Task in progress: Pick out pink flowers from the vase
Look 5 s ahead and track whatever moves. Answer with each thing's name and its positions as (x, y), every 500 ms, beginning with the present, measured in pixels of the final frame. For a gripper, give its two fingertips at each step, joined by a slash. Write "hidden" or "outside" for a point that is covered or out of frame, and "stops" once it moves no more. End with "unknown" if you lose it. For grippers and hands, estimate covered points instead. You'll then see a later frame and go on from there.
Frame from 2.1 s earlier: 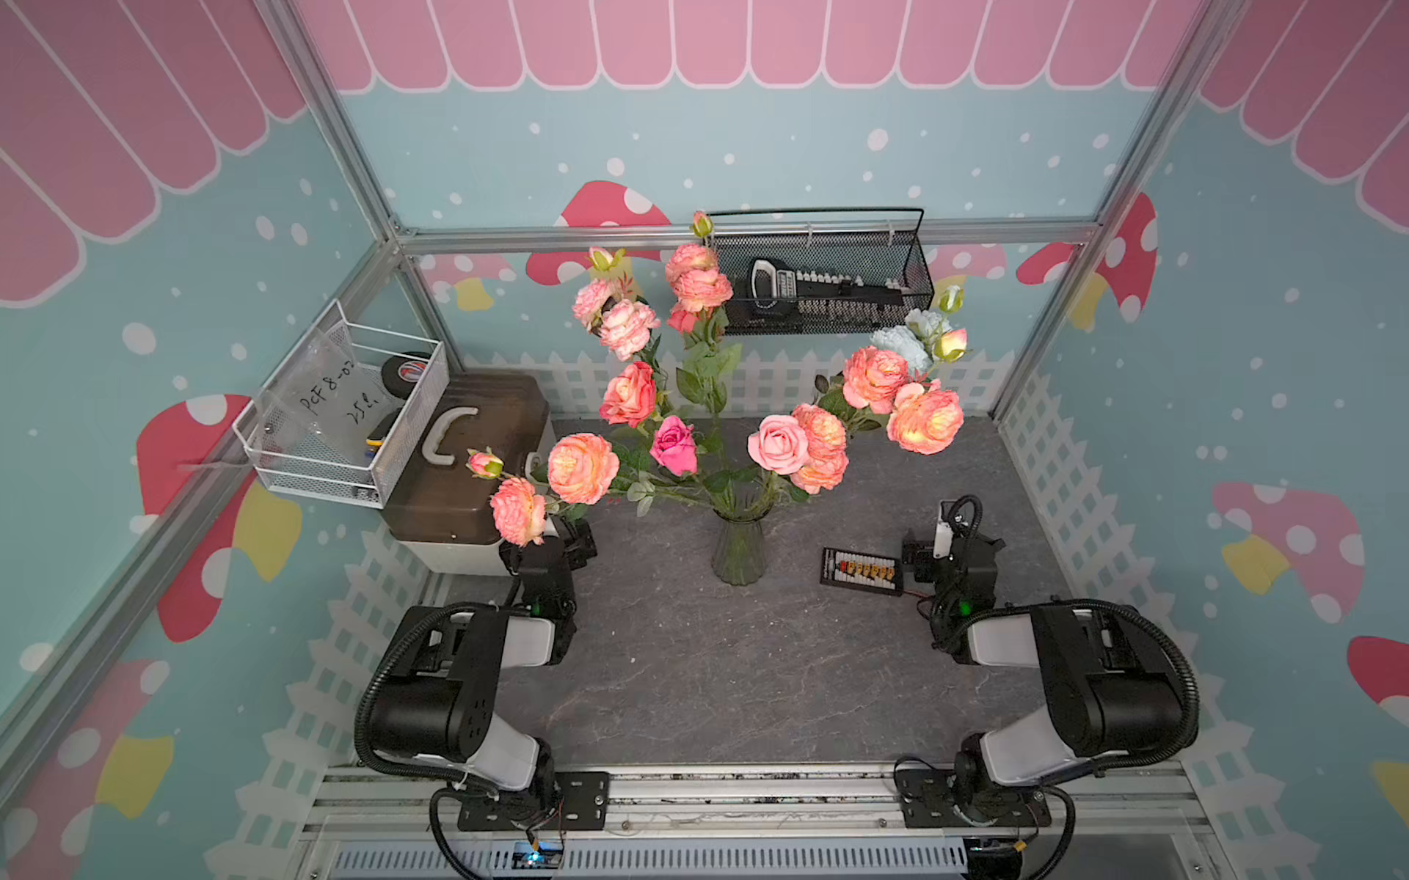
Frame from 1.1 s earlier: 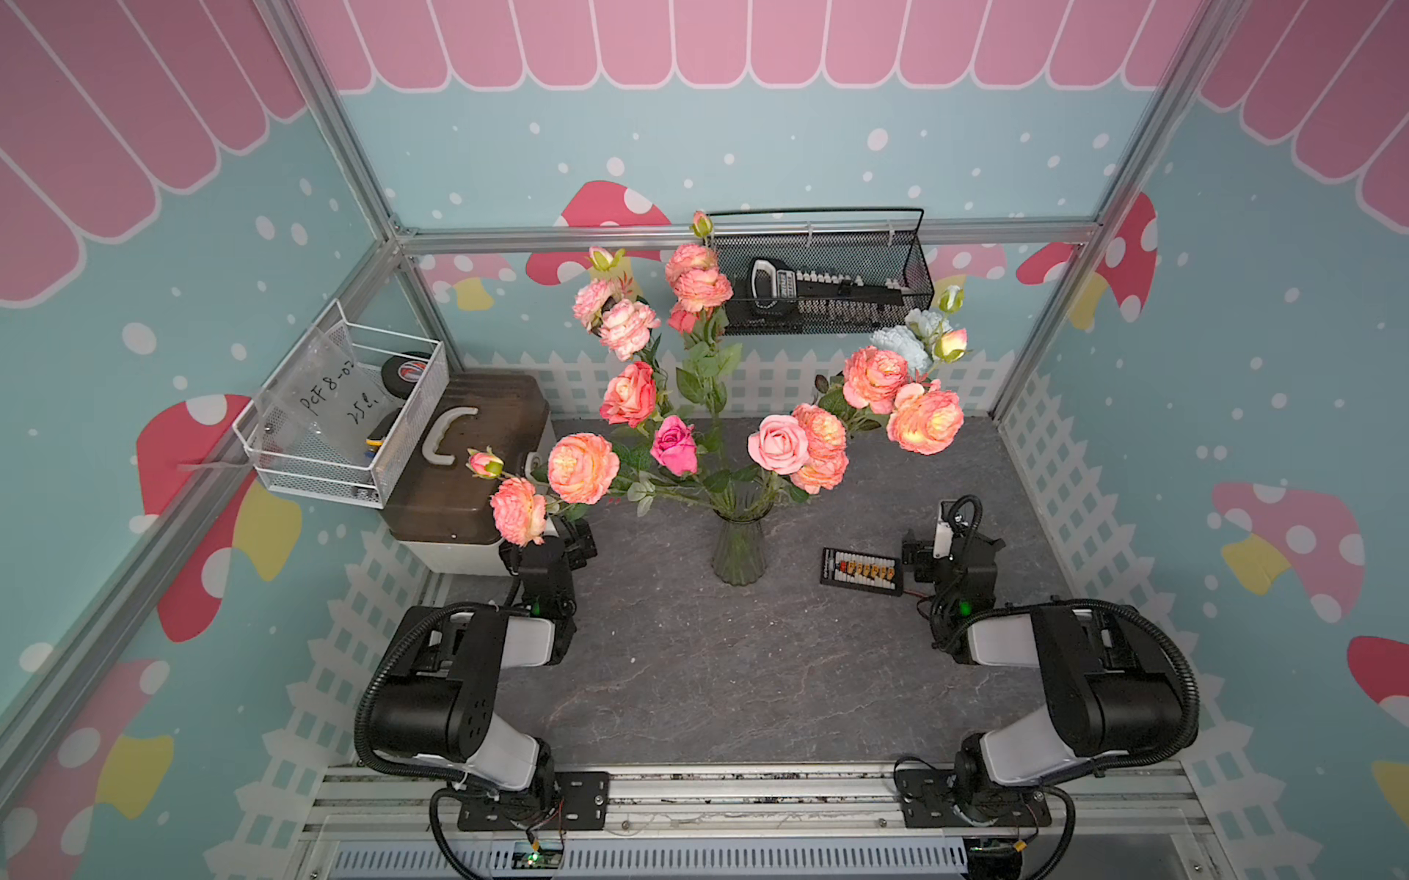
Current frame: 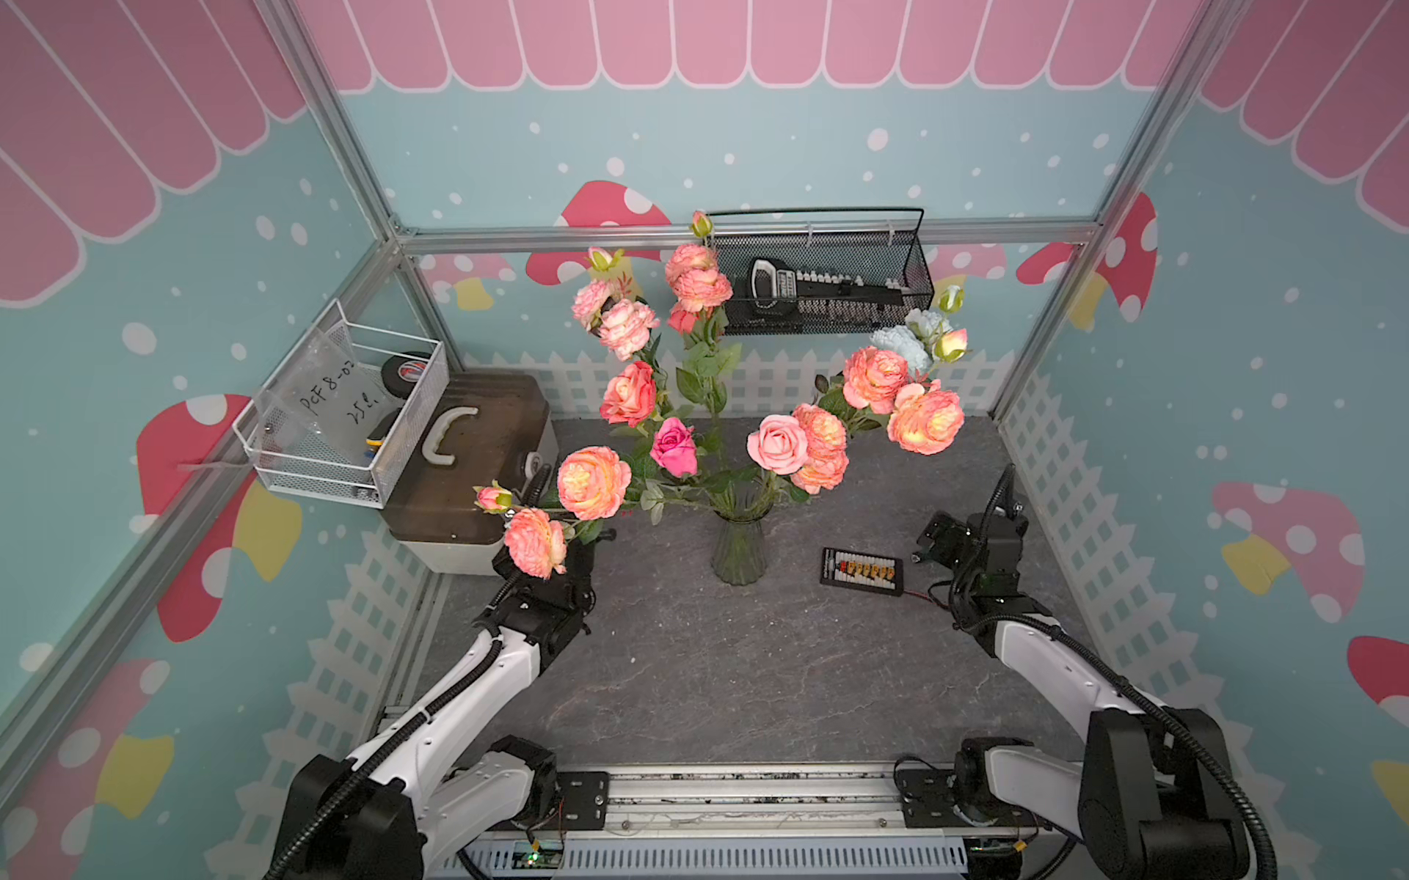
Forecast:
light pink rose: (771, 464) (775, 464) (777, 466) (775, 466) (775, 466) (771, 460) (778, 454) (779, 456) (740, 466) (715, 470) (719, 455)
magenta rose: (689, 469) (685, 480) (718, 462) (705, 475) (702, 477) (697, 469) (707, 462) (708, 454) (673, 465) stops
peach-pink flower spray: (592, 504) (605, 565) (658, 506) (627, 517) (621, 526) (616, 510) (627, 491) (652, 504) (601, 520) (565, 506) (573, 510)
coral pink rose: (658, 438) (658, 438) (658, 438) (658, 438) (661, 436) (661, 427) (675, 417) (680, 408) (653, 416) stops
pale pink flower spray: (641, 359) (636, 361) (636, 361) (636, 361) (638, 361) (643, 352) (652, 346) (669, 333) (644, 342) stops
robot's left gripper: (510, 541)/(564, 506) (588, 607)/(642, 586) (647, 618)/(701, 615) (727, 579)/(780, 605) (739, 530)/(795, 549) (716, 511)/(775, 517) (709, 492)/(761, 493) (721, 494)/(755, 497) (703, 502)/(738, 504) (708, 505)/(742, 509) (714, 510)/(748, 515)
robot's right gripper: (937, 516)/(987, 543) (914, 522)/(960, 550) (899, 526)/(944, 552) (899, 527)/(945, 552) (900, 531)/(946, 555) (901, 532)/(948, 554) (897, 532)/(944, 554) (873, 523)/(919, 538) (796, 541)/(829, 528) (768, 522)/(781, 511) (736, 505)/(746, 495)

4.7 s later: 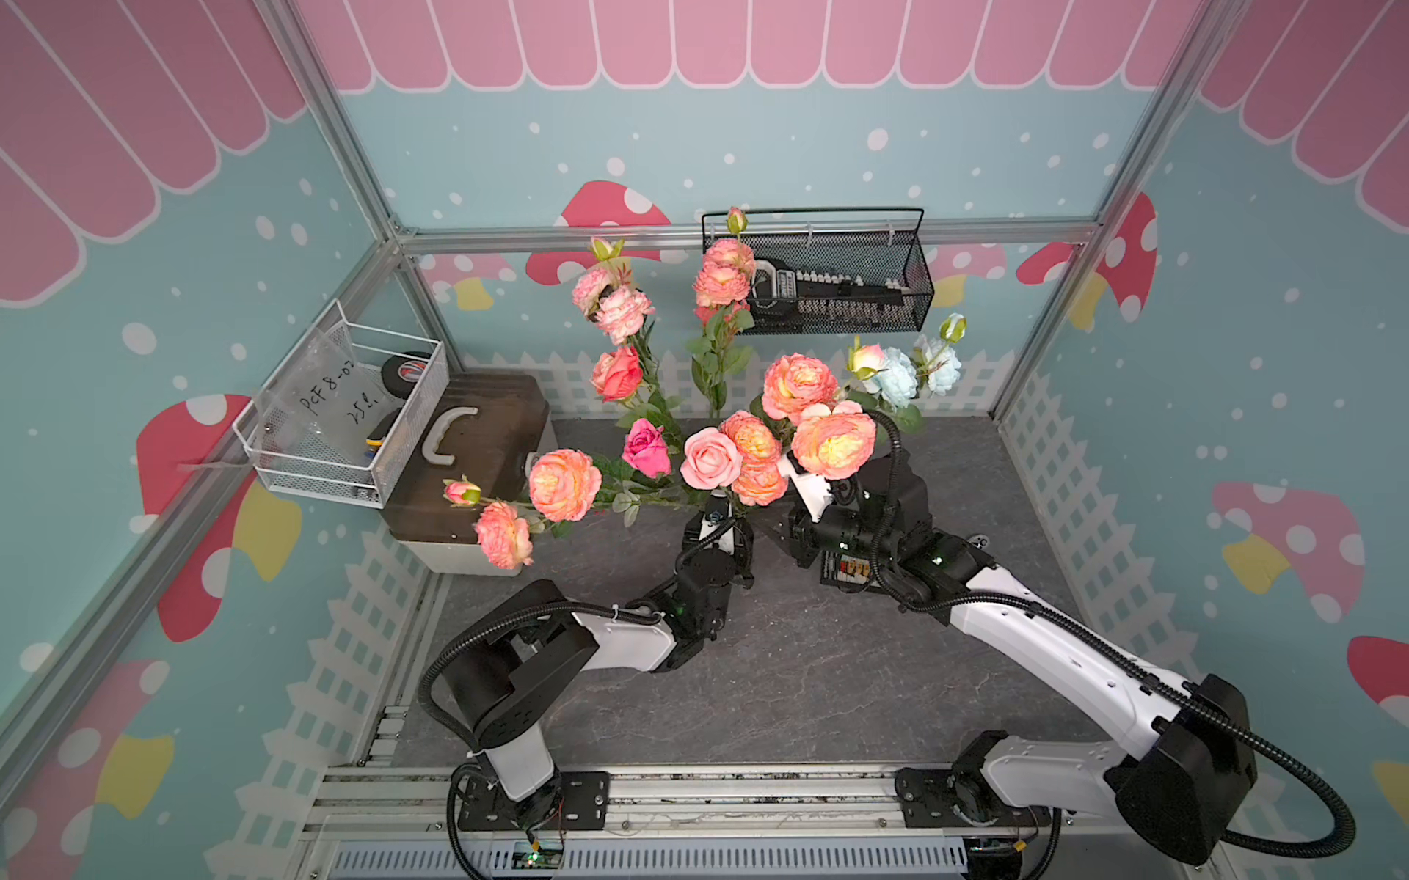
light pink rose: (713, 475) (725, 438) (759, 412) (766, 405) (758, 397) (772, 396) (850, 394) (966, 392) (882, 457) (854, 501) hidden
robot's right gripper: (746, 515)/(755, 506) (737, 473)/(751, 464) (760, 466)/(781, 456) (756, 460)/(772, 451) (743, 426)/(753, 421) (744, 424)/(745, 423) (858, 395)/(859, 394) (969, 398)/(971, 398) (854, 475)/(855, 475) (833, 475)/(849, 476) (726, 497)/(736, 482)

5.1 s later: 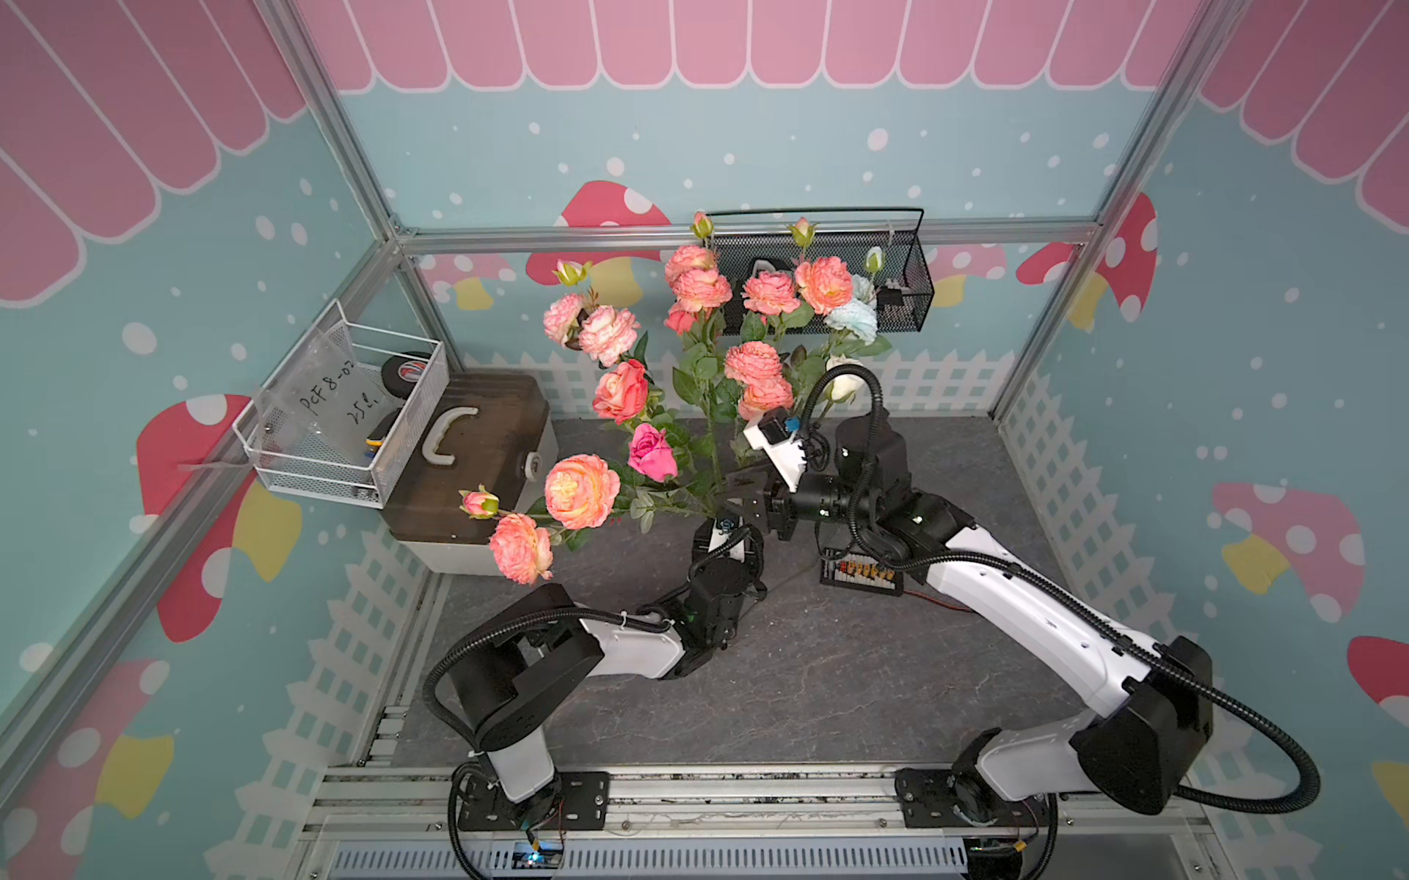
magenta rose: (672, 473) (678, 460) (710, 438) (934, 378) (1004, 401) (915, 461) (967, 461) (904, 483) (869, 502) hidden hidden
robot's right gripper: (716, 497)/(725, 481) (692, 507)/(700, 492) (706, 489)/(707, 488) (878, 388)/(880, 387) (991, 424)/(992, 424) (892, 486)/(893, 487) (961, 490)/(962, 490) (885, 499)/(887, 501) (828, 498)/(841, 498) (737, 496)/(748, 474) (680, 526)/(690, 498)

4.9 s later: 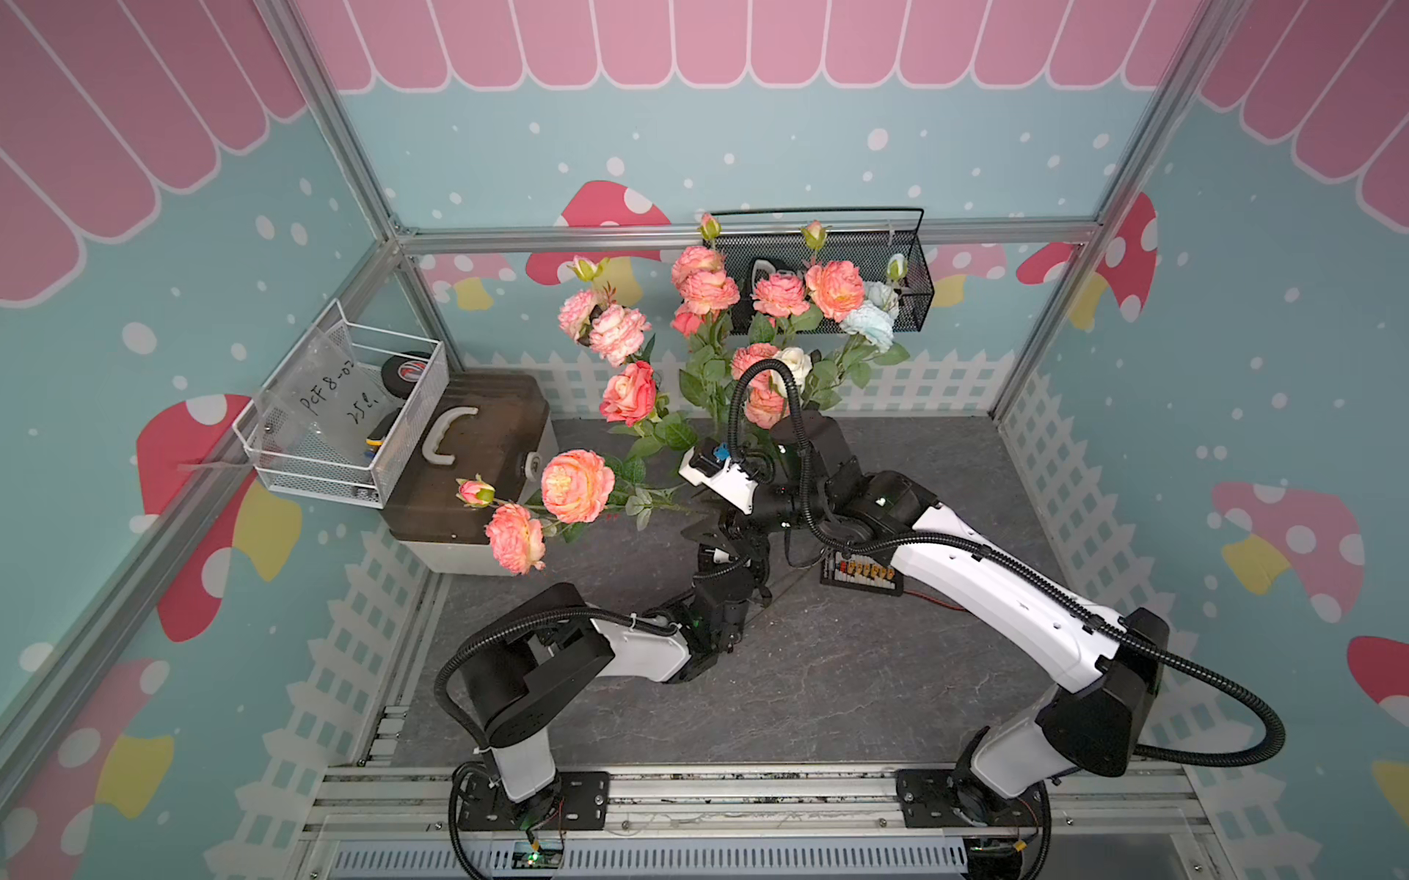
peach-pink flower spray: (579, 504) (590, 460) (656, 395) (856, 321) (1018, 322) (1004, 384) (905, 472) (867, 507) stops
robot's right gripper: (684, 533)/(693, 505) (653, 514)/(660, 494) (682, 482)/(682, 479) (846, 377)/(848, 375) (1061, 384)/(1064, 385) (1005, 450)/(1007, 451) (871, 492)/(872, 493) (859, 487)/(870, 496) (841, 473)/(855, 472) (855, 397)/(875, 390) (708, 407)/(726, 385)

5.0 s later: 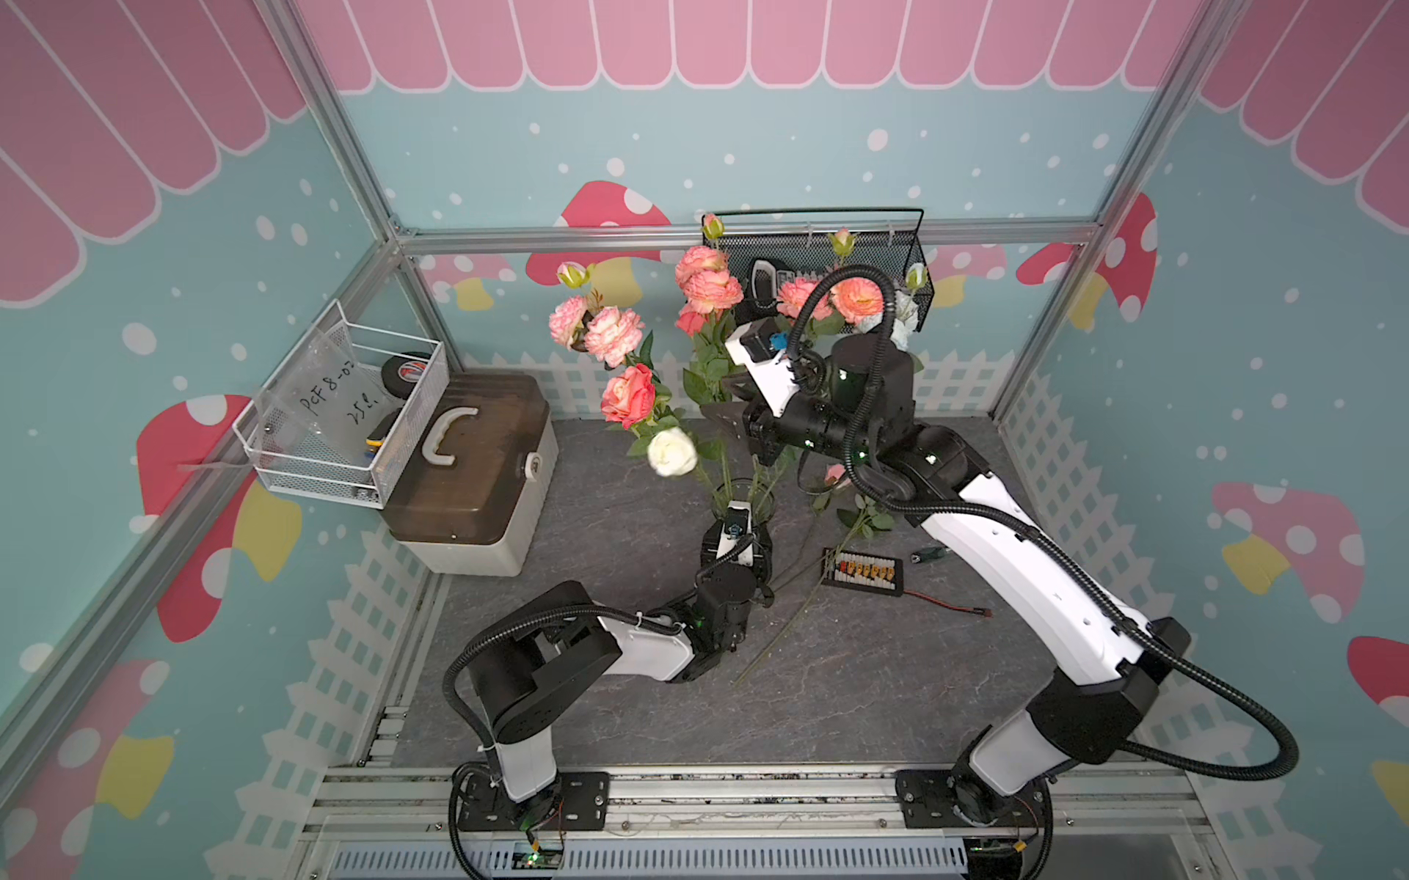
coral pink rose: (661, 438) (667, 430) (682, 417) (733, 396) (952, 399) (1004, 434) (881, 492) (861, 489) (836, 520) (818, 550) (815, 552)
robot's right gripper: (703, 407)/(721, 385) (674, 445)/(692, 423) (681, 446)/(683, 445) (731, 429)/(732, 428) (1040, 359)/(1043, 359) (952, 453)/(953, 454) (863, 487)/(865, 491) (855, 480)/(869, 488) (824, 475)/(845, 474) (735, 470)/(749, 457) (689, 461)/(698, 455)

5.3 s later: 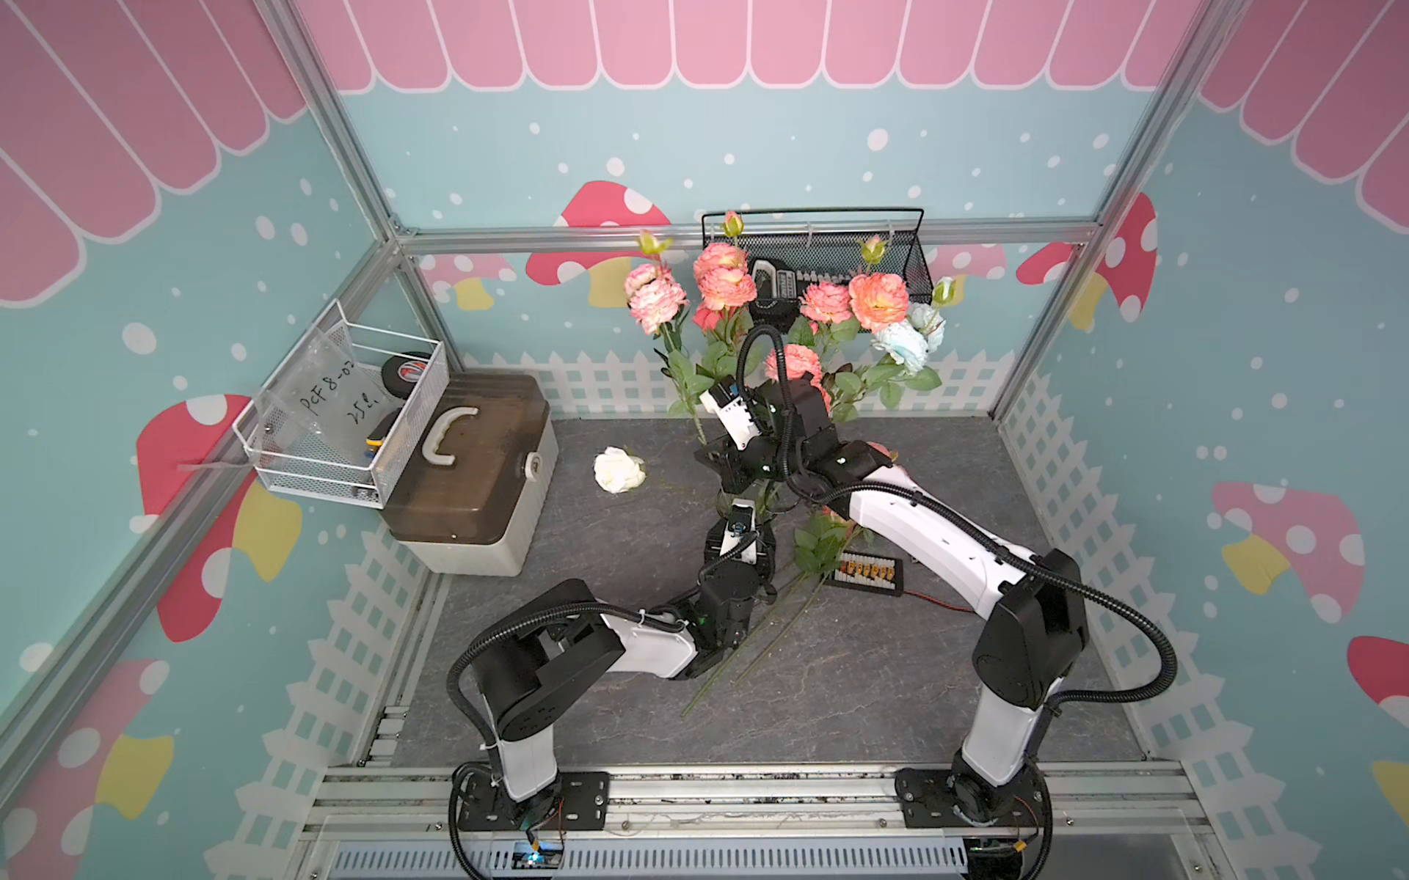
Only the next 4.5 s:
pale pink flower spray: (674, 352) (884, 308) (1095, 264) (1130, 222) (925, 181) (1067, 104) (1187, 192) (989, 363) (871, 479) (839, 505)
robot's right gripper: (696, 454)/(697, 453) (786, 365)/(787, 363) (1010, 362)/(1012, 362) (956, 334)/(958, 334) (818, 299)/(819, 299) (930, 209)/(932, 208) (1047, 307)/(1049, 307) (860, 493)/(861, 494) (829, 488)/(843, 493) (778, 476)/(782, 474)

